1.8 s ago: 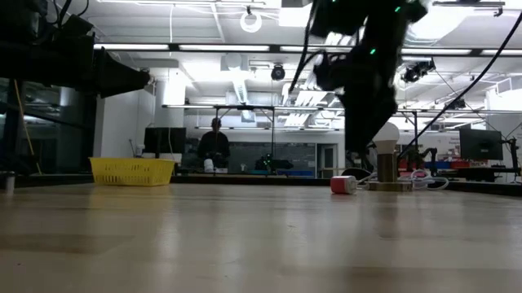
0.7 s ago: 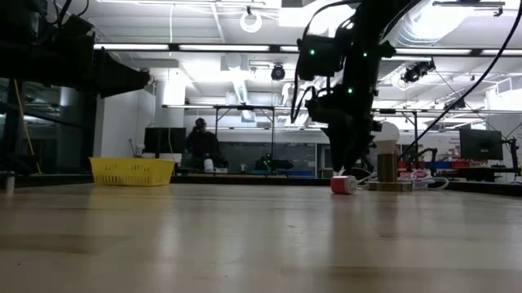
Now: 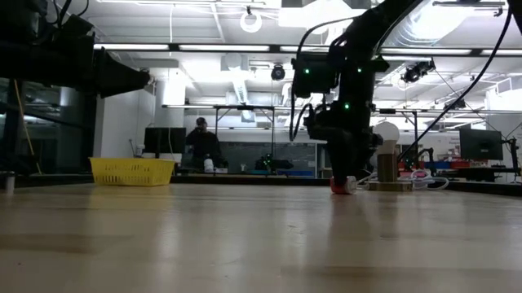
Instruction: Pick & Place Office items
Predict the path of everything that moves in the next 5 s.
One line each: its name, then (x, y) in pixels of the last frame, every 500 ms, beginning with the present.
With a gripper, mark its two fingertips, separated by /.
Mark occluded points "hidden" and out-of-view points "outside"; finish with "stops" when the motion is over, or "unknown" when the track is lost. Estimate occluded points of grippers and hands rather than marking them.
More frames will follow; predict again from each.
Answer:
small red and white box-shaped item: (343, 185) (343, 185) (343, 185) (339, 174) (337, 143) (364, 94) (492, 61) hidden hidden hidden hidden
robot's right gripper: (337, 184)/(347, 182) (336, 186)/(346, 185) (338, 186)/(344, 185) (337, 185)/(343, 184) (326, 141)/(331, 142) (363, 95)/(364, 102) (519, 57)/(502, 72) outside outside outside outside

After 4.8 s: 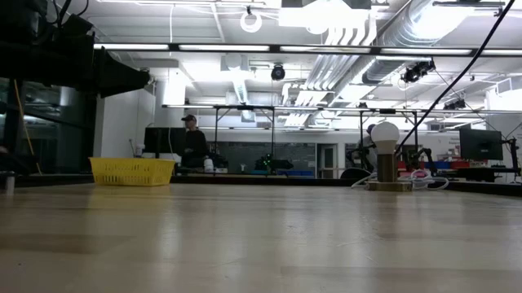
robot's right gripper: outside outside outside outside outside outside outside (383, 58)/(380, 70) (347, 36)/(347, 47) (376, 59)/(376, 70) (401, 63)/(398, 75)

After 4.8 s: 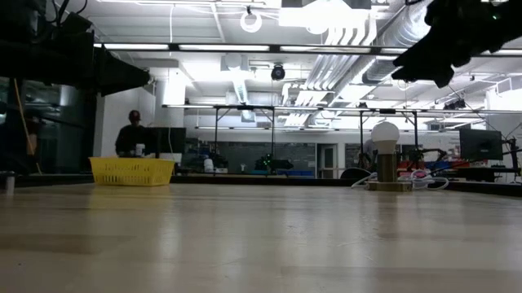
robot's left gripper: (143, 85)/(146, 79) (143, 85)/(146, 79) (143, 85)/(146, 79) (143, 85)/(146, 79) (143, 85)/(146, 79) (143, 85)/(146, 79) (143, 85)/(146, 79) (143, 85)/(146, 79) (143, 85)/(146, 80) (136, 73)/(116, 71) (138, 97)/(123, 94)
robot's right gripper: (392, 63)/(390, 74) (408, 61)/(403, 74) (418, 51)/(406, 67) (418, 65)/(405, 79) (424, 69)/(409, 82) stops

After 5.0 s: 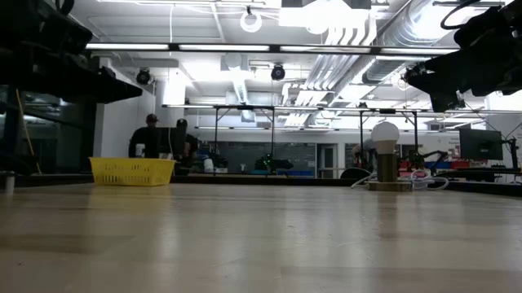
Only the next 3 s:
robot's left gripper: (138, 97)/(123, 94) (140, 100)/(125, 97) (144, 84)/(131, 78) stops

